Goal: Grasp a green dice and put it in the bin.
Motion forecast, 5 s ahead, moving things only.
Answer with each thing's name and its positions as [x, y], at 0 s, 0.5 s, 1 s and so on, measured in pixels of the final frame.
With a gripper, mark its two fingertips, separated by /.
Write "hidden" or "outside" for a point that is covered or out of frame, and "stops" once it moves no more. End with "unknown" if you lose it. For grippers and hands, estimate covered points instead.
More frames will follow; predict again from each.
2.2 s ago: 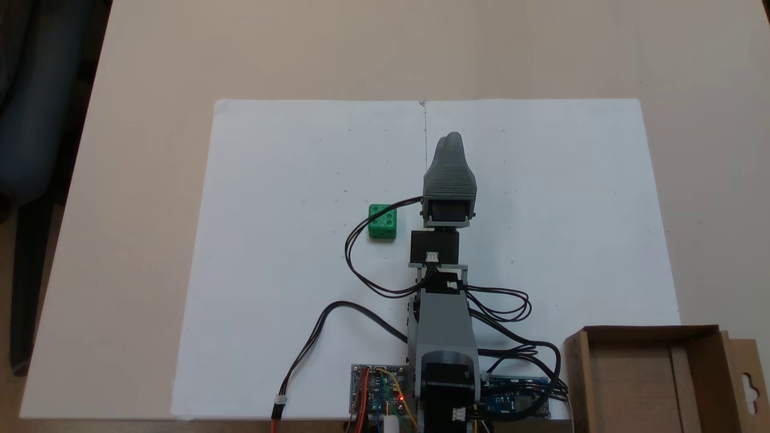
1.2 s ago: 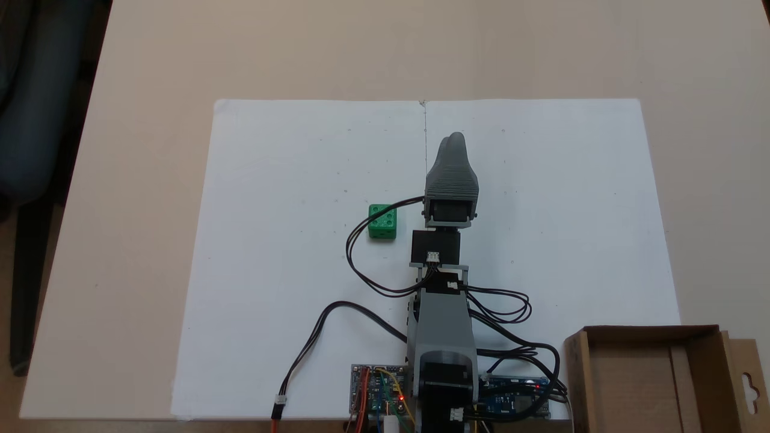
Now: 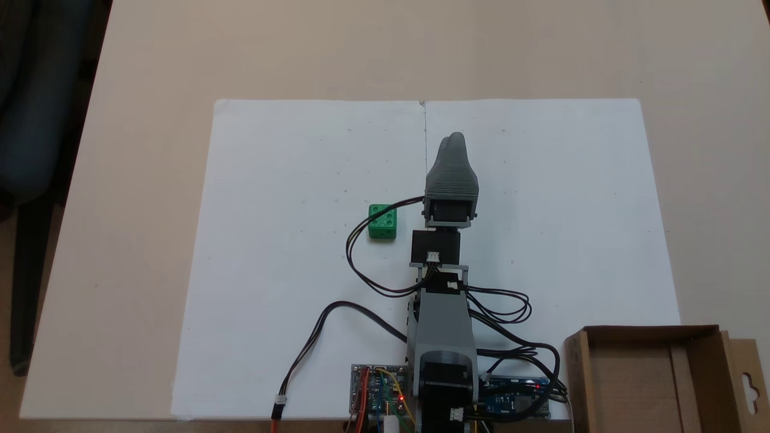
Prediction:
gripper: [459, 151]/[453, 148] [462, 133]/[457, 140] [453, 55]/[447, 87] [451, 82]/[439, 127] [440, 159]/[429, 205] [423, 157]/[415, 204] [401, 145]/[395, 190] [396, 142]/[387, 185] [397, 149]/[386, 191] [389, 163]/[382, 205] [392, 168]/[383, 207]

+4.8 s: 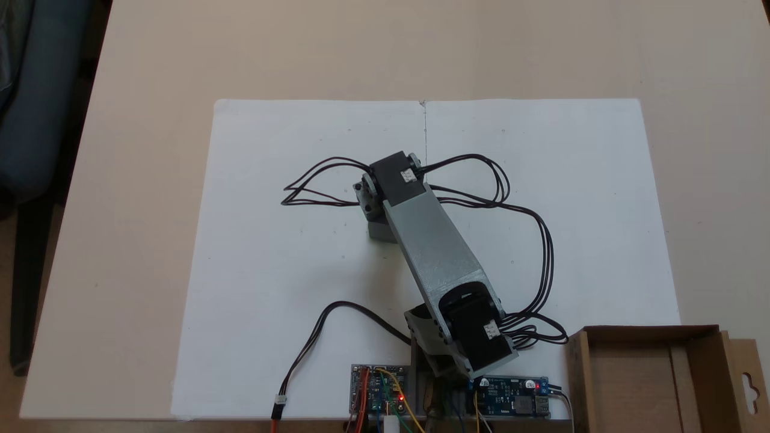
gripper: [391, 163]/[382, 204] [392, 168]/[383, 208] [385, 168]/[378, 207] [385, 177]/[378, 215] [385, 185]/[379, 222] [383, 194]/[379, 219] [385, 193]/[381, 212] [426, 125]/[417, 146] [577, 164]/[559, 180] [713, 317]/[683, 319] [716, 372]/[684, 372]

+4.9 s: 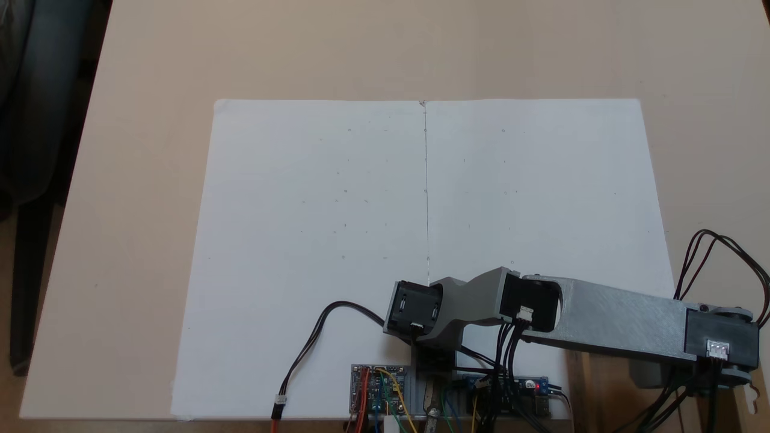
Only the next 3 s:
gripper: [715, 373]/[684, 371] [748, 360]/[688, 364] [725, 105]/[674, 144] [494, 28]/[482, 77] [463, 41]/[456, 84] [439, 126]/[435, 160] [441, 145]/[438, 170]

